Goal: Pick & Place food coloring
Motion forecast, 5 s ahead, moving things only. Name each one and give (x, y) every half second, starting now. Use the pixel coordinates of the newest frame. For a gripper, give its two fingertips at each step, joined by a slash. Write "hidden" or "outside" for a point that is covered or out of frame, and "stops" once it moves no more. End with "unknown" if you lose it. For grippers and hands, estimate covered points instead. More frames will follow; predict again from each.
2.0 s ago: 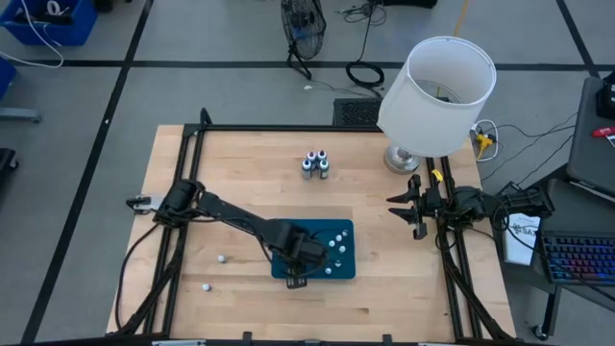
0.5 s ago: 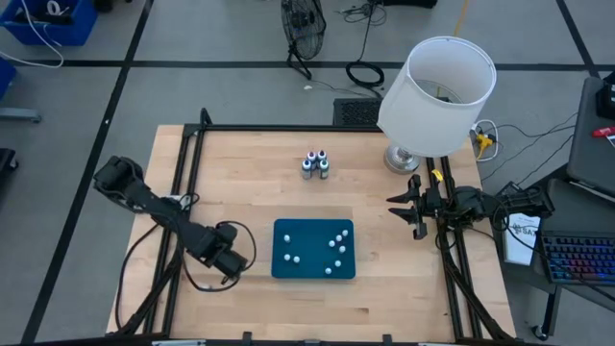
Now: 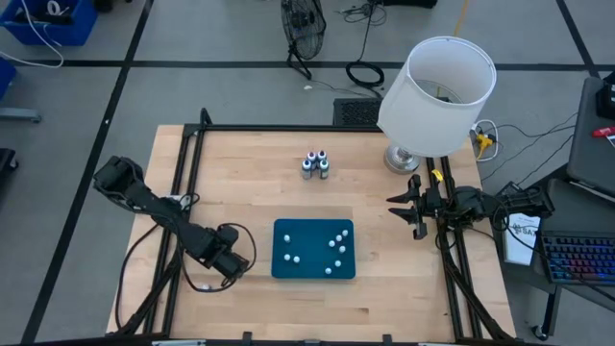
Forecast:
robot's left gripper: (219, 255)/(231, 262) (217, 253)/(229, 260) (218, 255)/(227, 260) (222, 256)/(225, 258) (270, 237)/(272, 241) (308, 244)/(309, 248) (308, 250)/(308, 254) (307, 247)/(309, 259) (288, 234)/(292, 247) (229, 261)/(240, 270) (209, 280)/(222, 286)

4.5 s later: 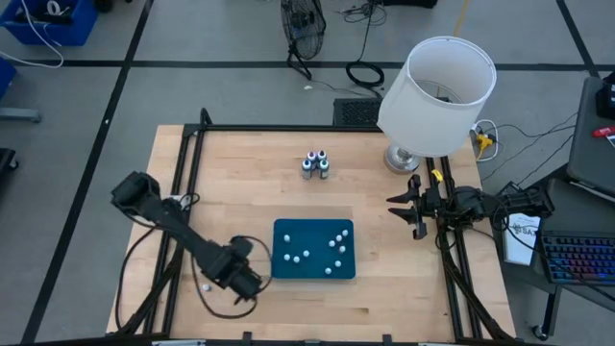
robot's left gripper: (229, 261)/(240, 270) (209, 280)/(222, 286) (198, 286)/(212, 291) (200, 282)/(212, 287) (202, 284)/(212, 288) (203, 285)/(211, 288) (211, 279)/(214, 281) (260, 254)/(261, 258) (273, 247)/(275, 250) (278, 254)/(278, 258) (279, 261)/(280, 264)

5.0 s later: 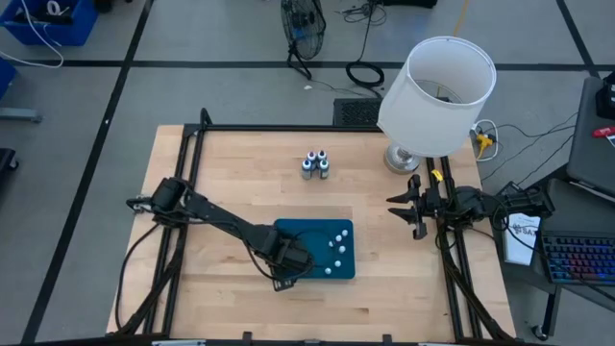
robot's left gripper: (279, 261)/(280, 264) (279, 260)/(282, 271) (280, 239)/(281, 253) (259, 203)/(256, 220) (239, 173)/(239, 188) (241, 173)/(241, 187) (234, 174)/(235, 185) (239, 173)/(240, 185) (241, 179)/(243, 189) stops
robot's right gripper: (387, 208)/(386, 201) (387, 208)/(386, 201) (387, 208)/(386, 201) (387, 208)/(386, 201) (387, 208)/(386, 201) (387, 208)/(386, 201) (387, 208)/(386, 201) (388, 207)/(387, 200) (396, 200)/(395, 193) (397, 190)/(397, 183) (334, 198)/(337, 189)

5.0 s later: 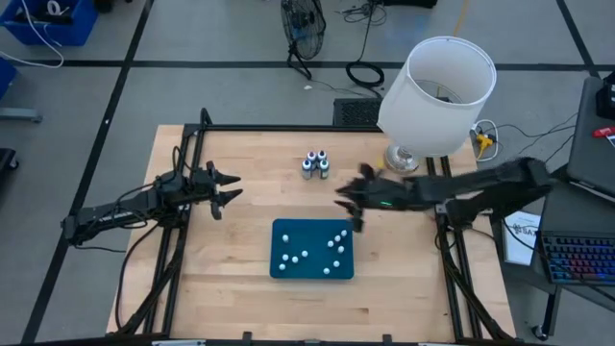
robot's right gripper: (334, 198)/(337, 189) (319, 168)/(326, 154) (318, 168)/(325, 156) (322, 170)/(329, 158) (321, 170)/(329, 159) (321, 170)/(328, 160) (322, 174)/(326, 168) (318, 175)/(324, 166) (315, 176)/(321, 166) (314, 173)/(318, 167) (312, 179)/(316, 172)

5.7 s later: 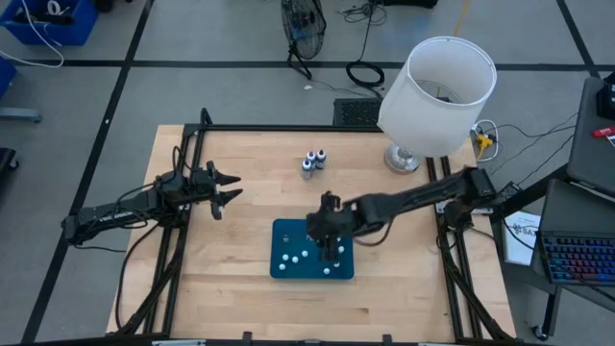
robot's right gripper: (313, 235)/(314, 225) (324, 232)/(325, 223) (323, 233)/(325, 225) (322, 236)/(324, 222) (318, 186)/(324, 173) (321, 152)/(327, 140) (317, 161)/(322, 150) (317, 160)/(323, 149) (317, 158)/(323, 146) (320, 160)/(326, 149) (317, 165)/(323, 155)

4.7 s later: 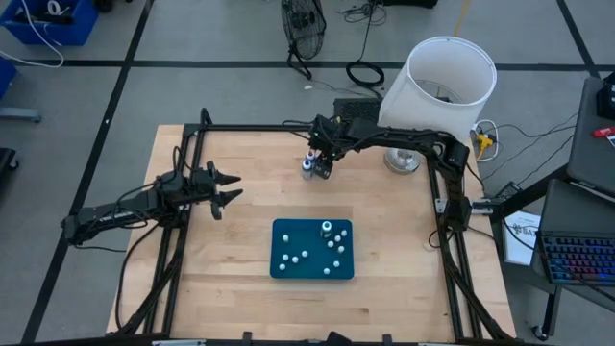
food coloring bottle: hidden hidden hidden (315, 181) hidden hidden hidden hidden (328, 259) stops
robot's right gripper: (319, 164)/(325, 153) (318, 167)/(323, 157) (315, 163)/(319, 157) (319, 168)/(322, 161) (316, 231)/(317, 220) (321, 259)/(320, 249) (323, 261)/(324, 251) (325, 261)/(325, 251) (318, 261)/(319, 244) (300, 183)/(303, 169) (310, 153)/(313, 141)

